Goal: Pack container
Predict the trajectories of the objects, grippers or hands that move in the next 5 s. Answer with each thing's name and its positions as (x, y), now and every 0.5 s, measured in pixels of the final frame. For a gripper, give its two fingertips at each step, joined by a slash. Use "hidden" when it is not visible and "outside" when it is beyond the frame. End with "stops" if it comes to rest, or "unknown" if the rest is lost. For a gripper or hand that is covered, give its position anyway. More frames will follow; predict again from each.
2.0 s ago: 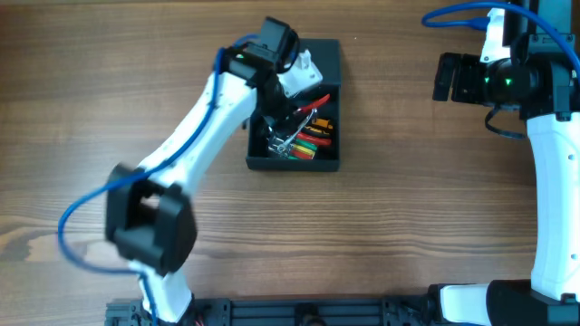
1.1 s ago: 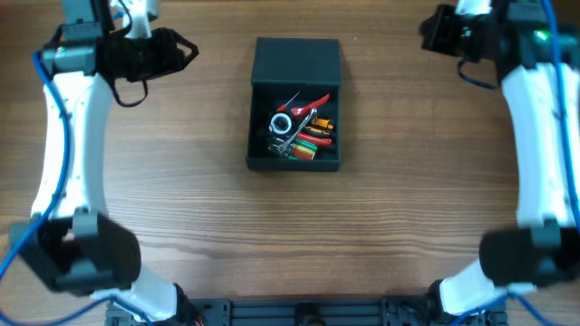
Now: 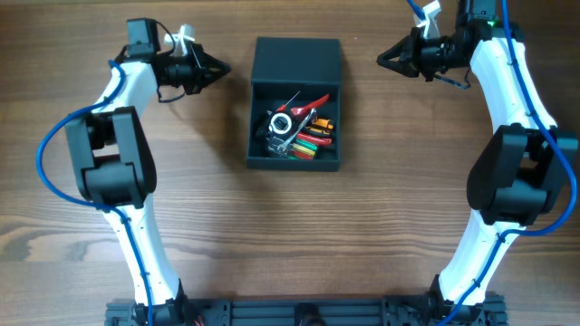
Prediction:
dark green hinged box lid: (296, 61) (296, 61) (296, 61) (296, 61) (296, 61) (296, 61) (297, 57) (298, 50) (298, 49) (298, 51) (297, 86)
robot's left gripper: (232, 68)/(232, 68) (253, 73)/(253, 73) (256, 78)/(256, 78) (256, 67)/(256, 67) (256, 65)/(256, 65) (256, 65)/(256, 65) (256, 65)/(256, 65) (263, 64)/(263, 64) (265, 64)/(265, 64) (263, 54)/(263, 54) (263, 48)/(263, 48)
robot's right gripper: (379, 59)/(379, 60) (366, 75)/(366, 76) (363, 80)/(363, 80) (360, 50)/(360, 50) (356, 58)/(356, 58) (351, 72)/(351, 72) (342, 76)/(342, 76) (333, 69)/(333, 69) (333, 69)/(333, 69) (333, 66)/(333, 67) (338, 74)/(338, 74)

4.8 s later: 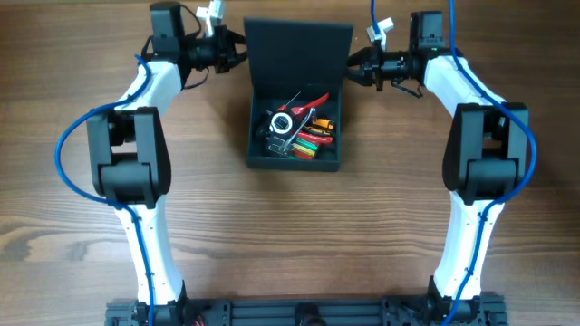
dark green hinged box lid: (298, 53) (295, 124) stops
robot's left gripper: (263, 45)/(263, 45) (270, 67)/(270, 67) (212, 61)/(213, 61) (178, 56)/(178, 56) (178, 57)/(178, 57) (178, 58)/(178, 58) (153, 39)/(197, 38) (137, 55)/(185, 50) (150, 72)/(203, 73) (153, 136)/(205, 137) (159, 149)/(209, 149)
robot's right gripper: (335, 68)/(335, 68) (348, 77)/(348, 77) (356, 97)/(358, 97) (331, 113)/(331, 113) (318, 129)/(318, 129) (319, 127)/(319, 127) (343, 81)/(375, 77) (416, 42)/(468, 47) (428, 98)/(483, 104) (420, 147)/(471, 152) (416, 148)/(465, 153)

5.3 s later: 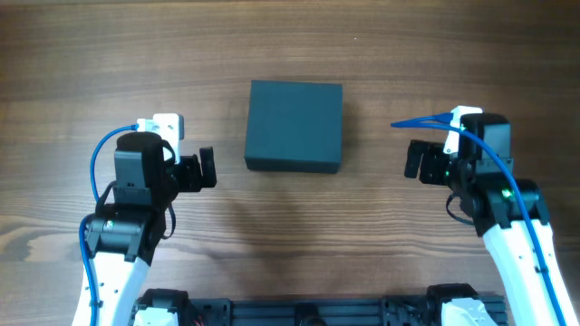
robot's left gripper: (162, 150)/(211, 151) (164, 151)/(212, 152) (164, 151)/(212, 152) (164, 151)/(212, 152) (164, 151)/(212, 152) (164, 151)/(212, 152) (161, 137)/(211, 138) (151, 148)/(205, 156) (172, 172)/(220, 185) stops
robot's right gripper: (410, 150)/(458, 154) (438, 96)/(495, 98) (448, 140)/(502, 147) (428, 160)/(478, 162) (412, 167)/(461, 163) stops

